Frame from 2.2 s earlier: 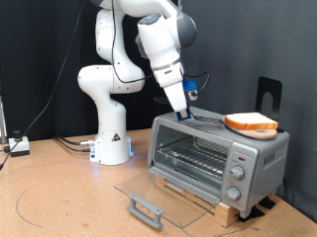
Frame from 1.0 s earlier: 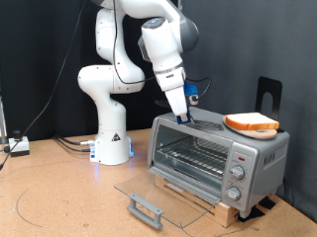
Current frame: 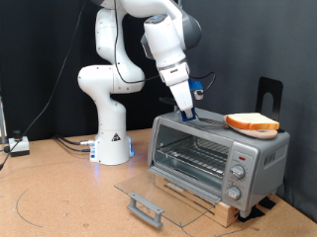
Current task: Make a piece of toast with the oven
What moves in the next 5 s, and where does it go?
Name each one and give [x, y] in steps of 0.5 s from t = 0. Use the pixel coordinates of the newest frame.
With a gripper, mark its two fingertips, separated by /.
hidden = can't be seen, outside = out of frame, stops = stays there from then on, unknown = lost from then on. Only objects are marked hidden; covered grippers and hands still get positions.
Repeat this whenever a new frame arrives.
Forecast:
slice of bread: [253, 121] [253, 121] [253, 121] [253, 121] [253, 117] [253, 118] [253, 119] [254, 118] [255, 118] [254, 117] [250, 111]
spatula with blue grip block: [192, 114] [192, 113] [192, 111] [192, 109] [196, 103] [201, 105] [207, 108] [214, 112] [221, 116] [223, 116] [218, 111]
gripper: [190, 116]/[189, 111] [190, 115]/[189, 111] [190, 113]/[188, 109] [190, 111]/[188, 107] [194, 105]/[192, 101] [197, 106]/[195, 103] [206, 111]/[205, 107] [213, 118]/[212, 114] [222, 120]/[219, 117] [222, 118]/[220, 115] [218, 113]/[216, 111]

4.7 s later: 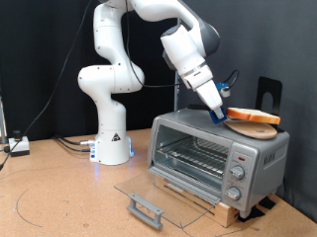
slice of bread: [253, 116] [248, 108] [238, 108] [212, 109] [186, 111] [160, 113] [158, 118] [159, 135] [165, 150] [184, 150] [201, 150]
spatula with blue grip block: [221, 115] [216, 108] [207, 108] [181, 110] [155, 111] [128, 113] [126, 118] [126, 133] [133, 149] [153, 149] [170, 148]
gripper: [221, 117]/[218, 114] [215, 111]/[213, 109] [206, 110]/[204, 108] [182, 113]/[181, 110] [155, 116]/[156, 112] [126, 117]/[129, 114] [126, 118]/[127, 116] [124, 137]/[125, 134] [131, 152]/[131, 148] [155, 155]/[152, 151] [171, 152]/[165, 151]

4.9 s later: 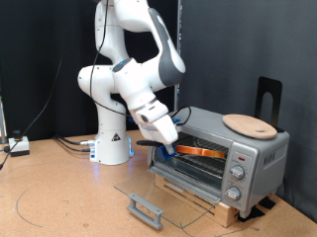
slice of bread: [200, 151] [203, 146] [201, 147] [201, 148] [201, 150] [197, 154] [195, 156] [199, 152] [201, 152] stops
spatula with blue grip block: [170, 150] [172, 141] [171, 141] [172, 143] [172, 145] [161, 149] [153, 152] [158, 150] [156, 148] [145, 146] [137, 139]
gripper: [170, 153]/[164, 151] [174, 143]/[166, 144] [172, 143]/[165, 143] [171, 147]/[163, 146] [175, 147]/[168, 145] [162, 152]/[155, 151] [152, 156]/[146, 154] [157, 153]/[151, 151] [163, 149]/[156, 148] [144, 150]/[140, 148] [132, 147]/[130, 144]

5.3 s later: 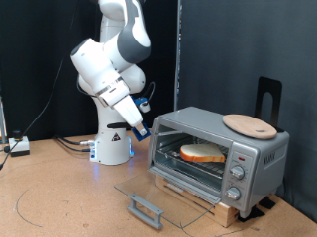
spatula with blue grip block: [145, 131] [154, 107] [168, 97] [187, 90] [195, 96] [197, 100] [197, 108] stops
gripper: [143, 134]/[141, 132] [153, 109]/[150, 109] [169, 99]/[163, 98] [189, 90]/[181, 91] [202, 96]/[194, 95] [200, 101]/[192, 99] [200, 104]/[190, 102] [205, 103]/[189, 100] [205, 85]/[189, 87] [189, 92]/[177, 92] [163, 104]/[156, 100]

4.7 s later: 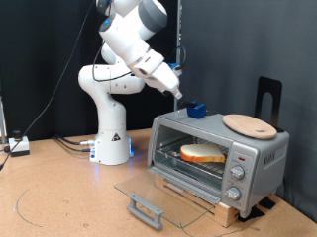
gripper: [178, 97]/[168, 95] [154, 107]/[148, 105] [148, 115]/[150, 109] [129, 136]/[140, 123] [132, 127]/[141, 105] [129, 133]/[140, 110] [116, 152]/[131, 131] [112, 162]/[128, 141] [96, 177]/[113, 154] [79, 192]/[97, 169] [96, 197]/[109, 173]

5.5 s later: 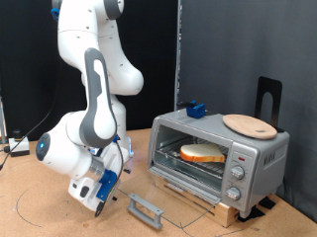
glass oven door with grey handle: [165, 198] [166, 192] [168, 183] [173, 173] [180, 164] [188, 157] stops
gripper: [114, 197]/[127, 174] [121, 183]/[130, 159] [123, 166]/[130, 141] [131, 151]/[137, 127] [140, 139]/[145, 115] [149, 131]/[153, 107] [139, 139]/[148, 115] [133, 139]/[141, 115] [121, 144]/[130, 118] [119, 147]/[128, 121] [130, 152]/[138, 123]

